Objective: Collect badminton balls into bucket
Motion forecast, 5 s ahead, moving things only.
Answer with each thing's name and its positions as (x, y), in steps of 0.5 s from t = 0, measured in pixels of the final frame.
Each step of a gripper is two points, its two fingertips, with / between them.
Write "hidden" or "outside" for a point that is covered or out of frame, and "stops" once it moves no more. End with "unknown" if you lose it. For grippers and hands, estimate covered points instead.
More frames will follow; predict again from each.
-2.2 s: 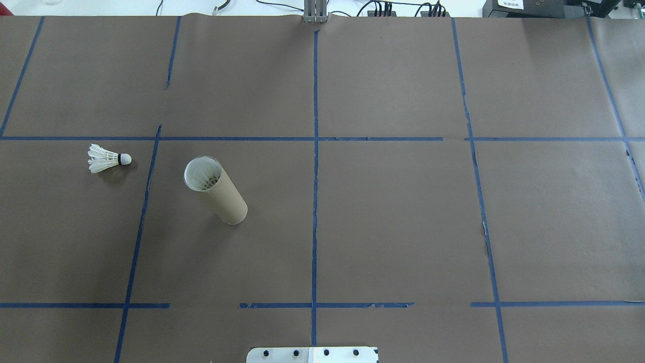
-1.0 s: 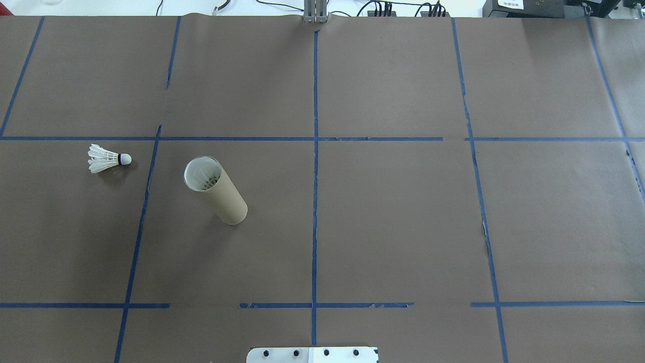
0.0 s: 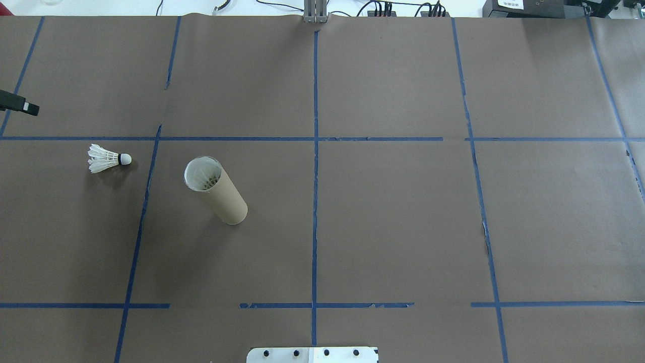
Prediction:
white feather shuttlecock: (107, 158) (107, 158) (107, 158) (107, 158) (107, 158) (107, 158) (108, 158) (110, 157) (113, 154) (117, 147) (114, 138)
black two-finger gripper: (38, 109)/(35, 113) (66, 121)/(63, 124) (86, 129)/(83, 132) (109, 136)/(106, 140) (113, 145)/(110, 150) (115, 149)/(113, 155) (118, 149)/(115, 155) (117, 150)/(114, 155) (116, 148)/(114, 152) (121, 137)/(118, 143) (122, 128)/(115, 133)

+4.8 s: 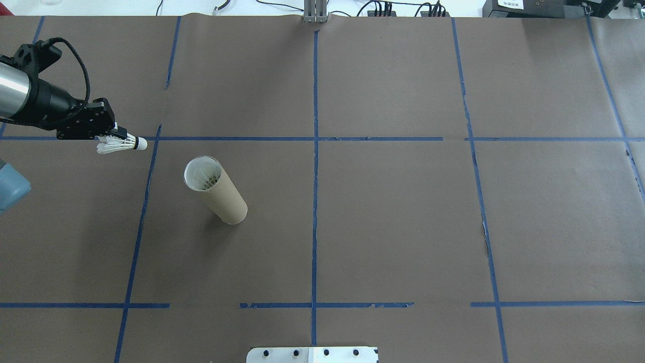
white feather shuttlecock: (120, 143) (104, 129) (98, 109) hidden hidden hidden hidden hidden hidden (204, 174) (204, 174)
black two-finger gripper: (126, 132)/(121, 138) (116, 120)/(105, 123) (118, 102)/(98, 102) (165, 118)/(142, 118) (205, 139)/(185, 139) (214, 153)/(194, 153) (214, 158)/(193, 158) (214, 161)/(193, 161) (230, 144)/(173, 150) (209, 122)/(145, 127) (137, 68)/(71, 65)

